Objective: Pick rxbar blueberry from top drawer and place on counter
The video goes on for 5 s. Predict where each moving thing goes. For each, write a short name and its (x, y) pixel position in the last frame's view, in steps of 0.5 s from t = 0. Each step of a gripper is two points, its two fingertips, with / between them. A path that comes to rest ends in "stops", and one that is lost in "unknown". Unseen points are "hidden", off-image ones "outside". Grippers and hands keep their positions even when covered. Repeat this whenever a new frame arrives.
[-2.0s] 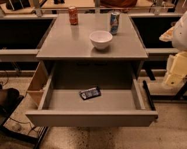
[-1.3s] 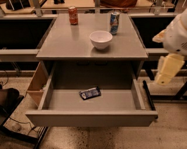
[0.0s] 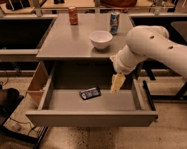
dark blue rxbar blueberry: (90, 93) (90, 93) (90, 93) (90, 93) (90, 93) (90, 93) (90, 93) (90, 93) (90, 93) (90, 93) (91, 86)
robot gripper with yellow fingers: (114, 91)/(111, 58) (107, 95)/(103, 62) (105, 95)/(100, 64) (104, 97)/(97, 68) (104, 99)/(97, 73) (100, 103)/(93, 78) (96, 107)/(90, 83) (93, 103)/(88, 86) (91, 99)/(88, 89) (91, 98)/(89, 89) (93, 92)/(90, 84)

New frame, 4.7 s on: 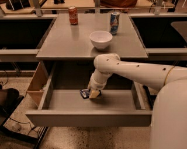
dark blue rxbar blueberry: (91, 93) (92, 83) (88, 58) (78, 30) (66, 26) (59, 28) (58, 28) (57, 27) (57, 27) (60, 37) (63, 45)
robot gripper with yellow fingers: (91, 98)/(89, 89) (93, 89)/(91, 82) (90, 64)/(87, 57) (80, 38)/(76, 30) (69, 32)/(64, 25) (62, 32)/(57, 25) (61, 32)/(56, 25) (60, 32)/(55, 25) (60, 32)/(56, 25) (64, 36)/(54, 24) (68, 39)/(50, 13)

